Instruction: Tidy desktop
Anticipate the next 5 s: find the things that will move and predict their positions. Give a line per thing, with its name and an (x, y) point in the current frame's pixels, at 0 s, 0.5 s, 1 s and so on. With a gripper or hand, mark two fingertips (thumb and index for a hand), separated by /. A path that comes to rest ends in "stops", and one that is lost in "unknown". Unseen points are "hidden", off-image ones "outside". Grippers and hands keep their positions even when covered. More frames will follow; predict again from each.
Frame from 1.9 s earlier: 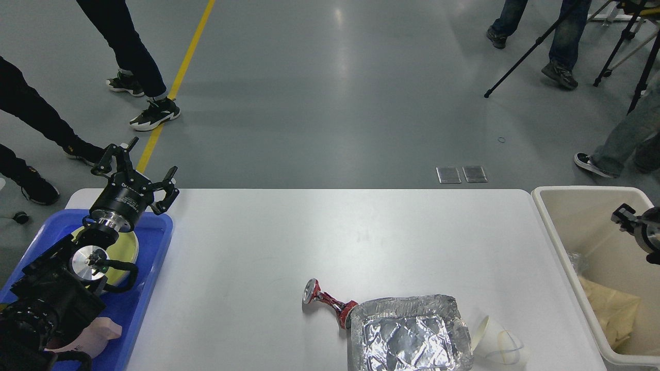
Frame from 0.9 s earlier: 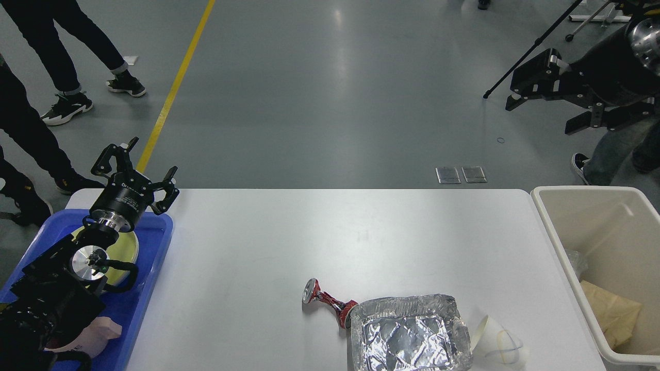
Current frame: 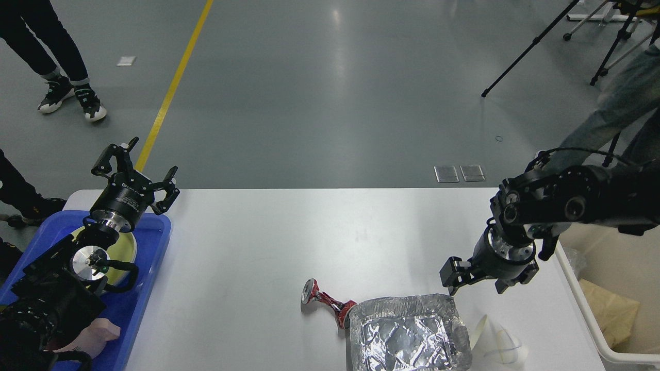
aluminium foil tray: (408, 337) (408, 337) (410, 335) (413, 295) (425, 172) (457, 77) (543, 105) (599, 200) (597, 266) (591, 280) (592, 281)
robot's right gripper: (453, 293)/(497, 291) (445, 322)/(485, 321) (461, 321)/(461, 321) (459, 297)/(459, 297) (473, 191)/(473, 191) (494, 107)/(494, 107) (591, 132)/(591, 132) outside (657, 255)/outside (541, 161)/(583, 184) (433, 150)/(486, 159)

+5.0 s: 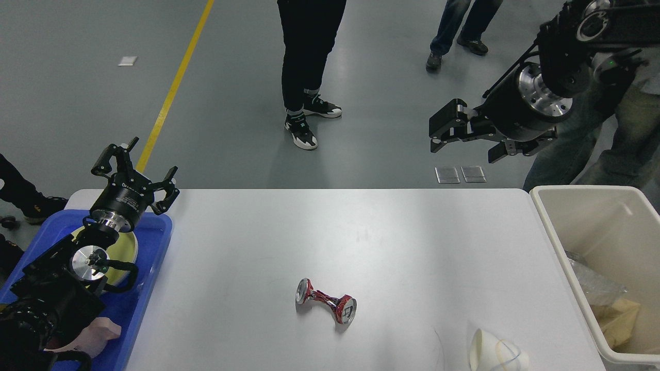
crushed red can: (326, 301) (326, 301) (326, 301) (326, 301) (326, 301) (322, 292) (335, 269) (404, 105) (532, 122) (614, 198) (592, 281)
human hand on the right: outside (643, 88)/(650, 99) outside (569, 45)/(576, 47) outside outside (632, 32)/(637, 40) outside outside outside outside
robot's right gripper: (434, 150)/(487, 159) (365, 230)/(408, 245) (348, 286)/(386, 306) (321, 295)/(357, 318) (334, 306)/(346, 314) (338, 313)/(338, 313) (364, 280)/(364, 280) (430, 128)/(430, 128) (548, 125)/(548, 125) (636, 224)/outside (640, 243)/outside

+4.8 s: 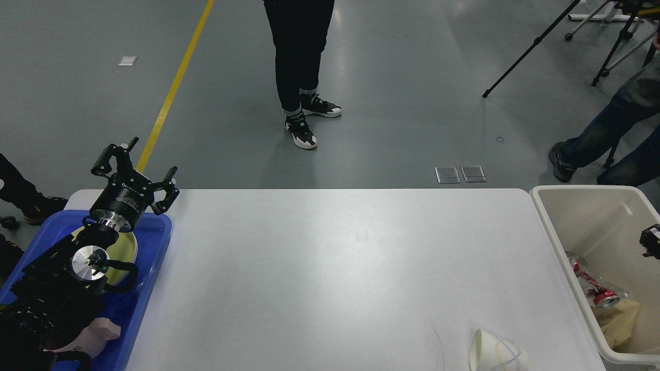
crushed red can: (594, 285) (588, 273) (585, 266) stops
white paper cup: (497, 351) (497, 351) (497, 351) (497, 351) (497, 351) (497, 352) (490, 337) (490, 259) (546, 194) (610, 160) hidden
human hand on the left: outside outside outside outside outside outside outside (463, 23)/(456, 21) (467, 35)/(460, 33) (463, 41)/(455, 38) (450, 42)/(443, 39)
human hand on the right: outside outside outside outside outside outside outside outside outside (647, 47)/(652, 53) (630, 45)/(636, 51)
robot's right gripper: (644, 245)/outside (616, 211)/(654, 246) (592, 216)/(610, 264) (523, 270)/(535, 320) (482, 315)/(493, 364) (483, 331)/(491, 367) (486, 336)/(490, 354) (484, 249)/(487, 266) (528, 116)/(530, 136) (618, 161)/(622, 182) (621, 206)/(634, 248)

